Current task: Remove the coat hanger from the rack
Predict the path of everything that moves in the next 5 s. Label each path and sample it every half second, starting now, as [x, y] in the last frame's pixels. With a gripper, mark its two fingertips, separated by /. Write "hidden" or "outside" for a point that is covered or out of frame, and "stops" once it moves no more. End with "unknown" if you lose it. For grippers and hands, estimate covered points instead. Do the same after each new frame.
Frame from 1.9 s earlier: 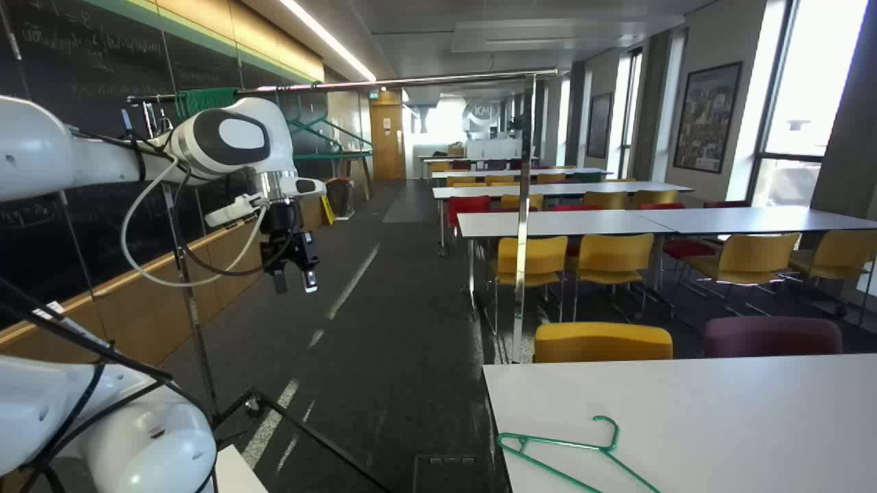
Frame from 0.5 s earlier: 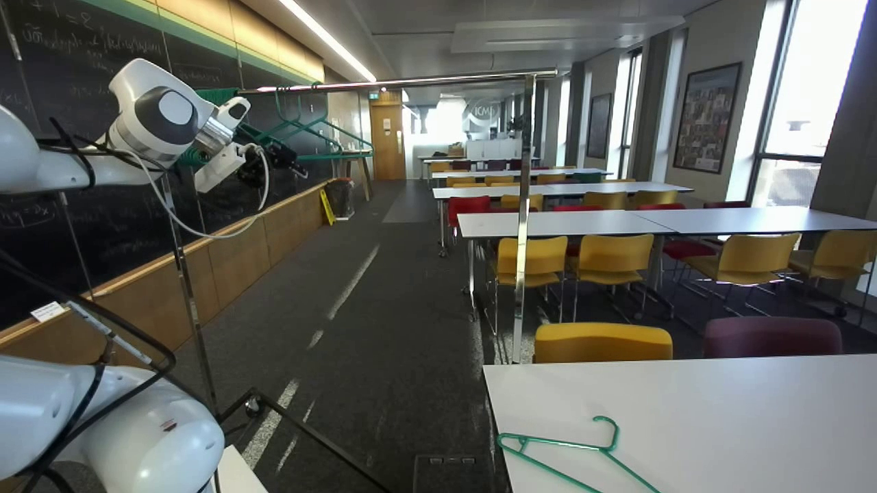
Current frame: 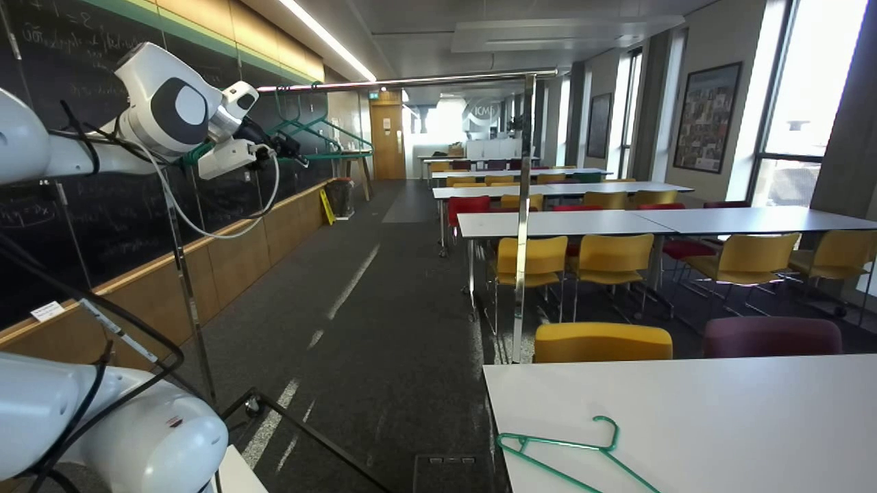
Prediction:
green plastic coat hanger: [325, 134] [325, 134] [325, 134] [325, 134] [325, 134] [324, 134] [322, 134] [322, 133] [317, 126] [331, 120] [359, 118]
gripper: [308, 163]/[281, 174] [310, 170]/[283, 183] [296, 148]/[275, 170] [275, 128]/[258, 150] [267, 121]/[246, 137] [298, 133]/[278, 142] [295, 147]/[274, 149] [289, 150]/[280, 151] [285, 147]/[284, 147] [295, 128]/[294, 129] [334, 127]/[333, 128]

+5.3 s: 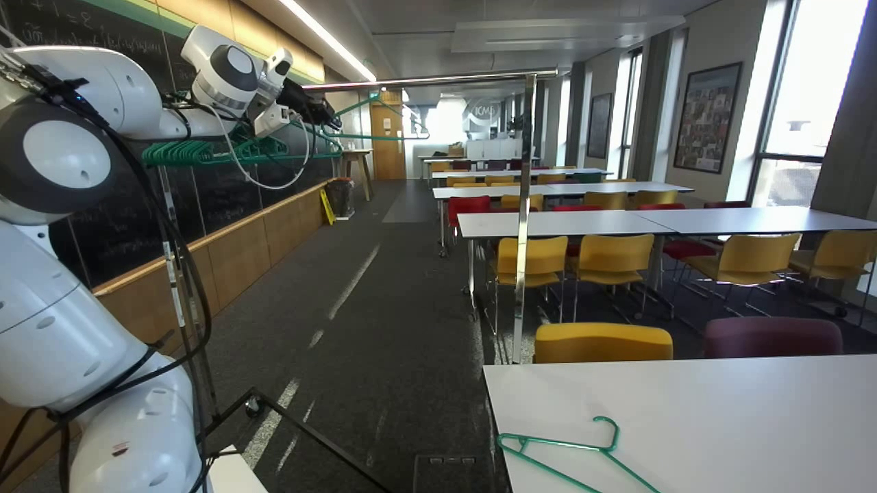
green plastic coat hanger: [374, 116] [391, 128] [407, 140] [409, 151] [382, 159] [355, 167] [392, 209] [434, 253] [482, 290] [567, 273] [574, 225]
gripper: [343, 125]/[342, 126] [384, 132]/[383, 133] [397, 142]/[396, 143] [394, 144]/[392, 145] [370, 151]/[369, 152] [324, 165]/[322, 166] [312, 193]/[311, 194] [335, 248]/[334, 248] [380, 278]/[379, 281] [450, 245]/[448, 249] [479, 201]/[478, 205]

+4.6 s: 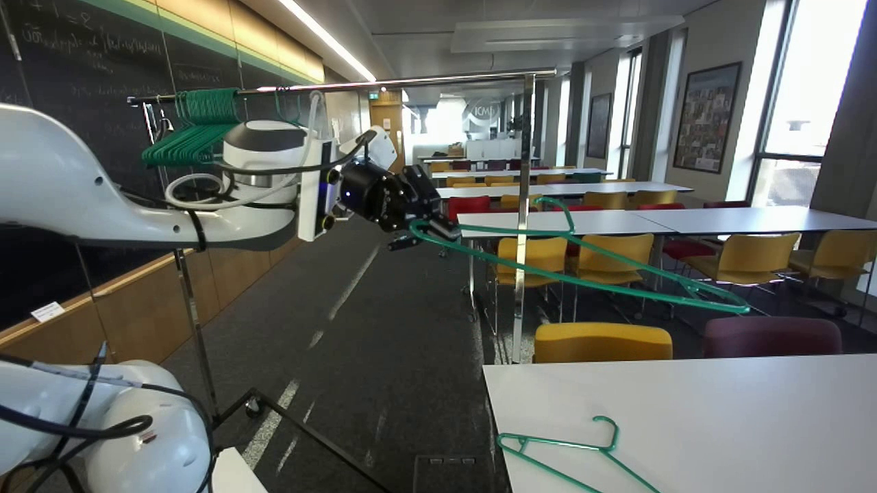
green plastic coat hanger: [573, 262] [574, 220] [578, 229] [595, 269] [613, 310] [602, 338] [588, 338] [601, 355] [596, 363] [591, 372] [599, 407]
gripper: [461, 233]/[460, 238] [480, 200]/[478, 204] [486, 210]/[485, 214] [519, 243]/[518, 246] [540, 283]/[539, 287] [538, 311]/[536, 313] [527, 318]/[525, 320] [535, 338]/[534, 341] [530, 348]/[529, 350] [529, 350]/[528, 353] [530, 393]/[528, 396]

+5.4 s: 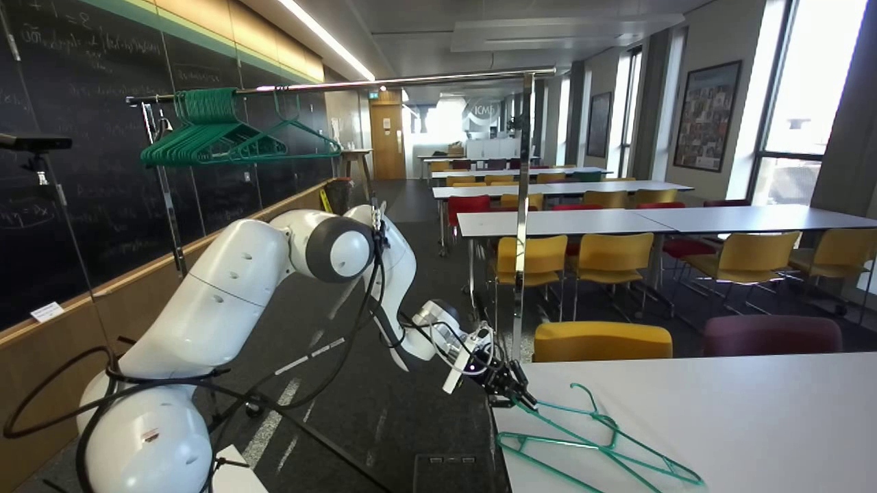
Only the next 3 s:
gripper: [538, 407]/[537, 409] [548, 415]/[544, 421] [553, 413]/[538, 437] [556, 402]/[532, 426] [552, 394]/[523, 410] [510, 411]/[478, 419] [457, 395]/[423, 397]

